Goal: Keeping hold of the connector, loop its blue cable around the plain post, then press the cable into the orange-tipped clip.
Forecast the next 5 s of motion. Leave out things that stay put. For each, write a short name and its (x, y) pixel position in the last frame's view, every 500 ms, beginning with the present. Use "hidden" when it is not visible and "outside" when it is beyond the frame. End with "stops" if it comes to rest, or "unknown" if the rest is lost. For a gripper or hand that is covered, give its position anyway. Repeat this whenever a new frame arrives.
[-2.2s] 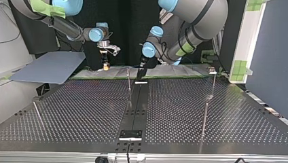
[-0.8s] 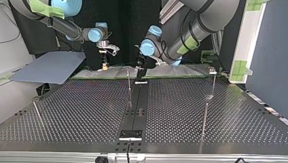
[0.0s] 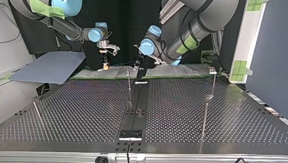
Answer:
blue cable with connector: (143, 63) (144, 63) (145, 62) (146, 61) (147, 60) stops
robot's left gripper: (135, 68) (134, 68) (140, 69) (144, 68) (147, 76) (146, 69) (148, 63) (150, 61) (151, 60) (149, 59) (148, 59)
robot's right gripper: (107, 67) (107, 67) (108, 67) (110, 66) (113, 66) (116, 65) (117, 65) (118, 65) stops

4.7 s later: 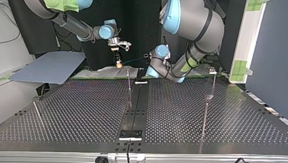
robot's left gripper: (149, 60) (148, 59) (147, 60) (145, 63) (147, 65) (151, 64) (155, 66) (155, 68) (149, 64) (153, 62) (153, 64)
robot's right gripper: (120, 65) (120, 65) (121, 65) (121, 65) (121, 65) (121, 65) (119, 65) (119, 65) (116, 66) (114, 68) (112, 69)

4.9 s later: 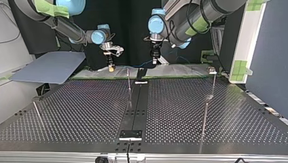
blue cable with connector: (151, 62) (149, 64) (148, 66) (147, 67) (147, 68) (146, 70) (147, 72) (147, 73) (147, 74) (146, 74) (145, 71)
robot's left gripper: (154, 63) (152, 65) (148, 68) (146, 71) (145, 71) (147, 77) (149, 82) (151, 82) (153, 82) (153, 81) (146, 79)
robot's right gripper: (112, 69) (109, 69) (107, 70) (104, 71) (104, 71) (103, 73) (101, 77) (98, 81) stops

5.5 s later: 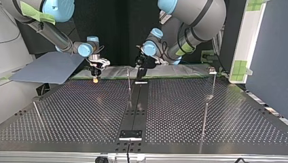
blue cable with connector: (143, 68) (141, 65) (142, 67) (143, 67) (144, 67) (146, 66) (147, 64) stops
robot's left gripper: (136, 65) (131, 61) (134, 66) (136, 67) (142, 69) (149, 70) (155, 67) stops

